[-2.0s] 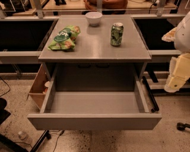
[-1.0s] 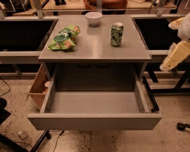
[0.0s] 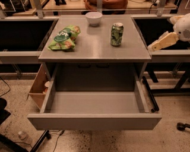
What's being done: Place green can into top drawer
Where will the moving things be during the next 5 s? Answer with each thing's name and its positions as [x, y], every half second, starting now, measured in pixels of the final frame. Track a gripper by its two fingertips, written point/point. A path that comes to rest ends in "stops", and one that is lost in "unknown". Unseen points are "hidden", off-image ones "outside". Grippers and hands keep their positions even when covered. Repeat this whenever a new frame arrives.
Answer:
green can: [117, 34] [117, 34] [117, 34] [117, 34] [117, 34] [117, 34] [117, 34] [115, 35] [114, 35] [113, 34] [111, 30]
white robot gripper with yellow fingers: [150, 48]/[170, 20] [139, 41]/[161, 16] [130, 37]/[152, 17] [122, 36]/[143, 18] [115, 34]/[134, 20] [111, 35]/[129, 22] [107, 37]/[124, 23] [105, 35]/[119, 25] [106, 32]/[114, 26] [106, 32]/[113, 26] [104, 28]/[110, 22]

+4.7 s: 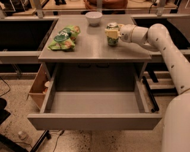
green can: [113, 34] [110, 28] [108, 23] [109, 17] [117, 25] [119, 43] [113, 53] [106, 60] [93, 71] [86, 80] [82, 87]
white robot gripper with yellow fingers: [106, 31]/[112, 26] [103, 26]/[109, 20] [99, 21]/[107, 13] [99, 15]/[108, 6] [106, 23]/[116, 14] [109, 41]/[118, 32] [104, 52]/[112, 43] [97, 58]/[105, 50] [85, 70]/[92, 61] [78, 80]/[85, 71] [74, 87]/[81, 79]

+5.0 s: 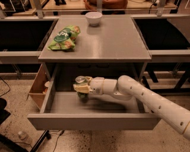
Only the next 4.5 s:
green can: [82, 87] [82, 87] [82, 88] [82, 90] [84, 94] stops
white robot gripper with yellow fingers: [74, 87]/[81, 79] [74, 87]/[81, 79] [73, 88]/[81, 79] [73, 91]/[82, 78] [73, 96]/[85, 74] [81, 90]/[93, 68] [92, 80]/[101, 58] [97, 57]/[101, 41] [102, 51]/[109, 31] [105, 51]/[117, 26]

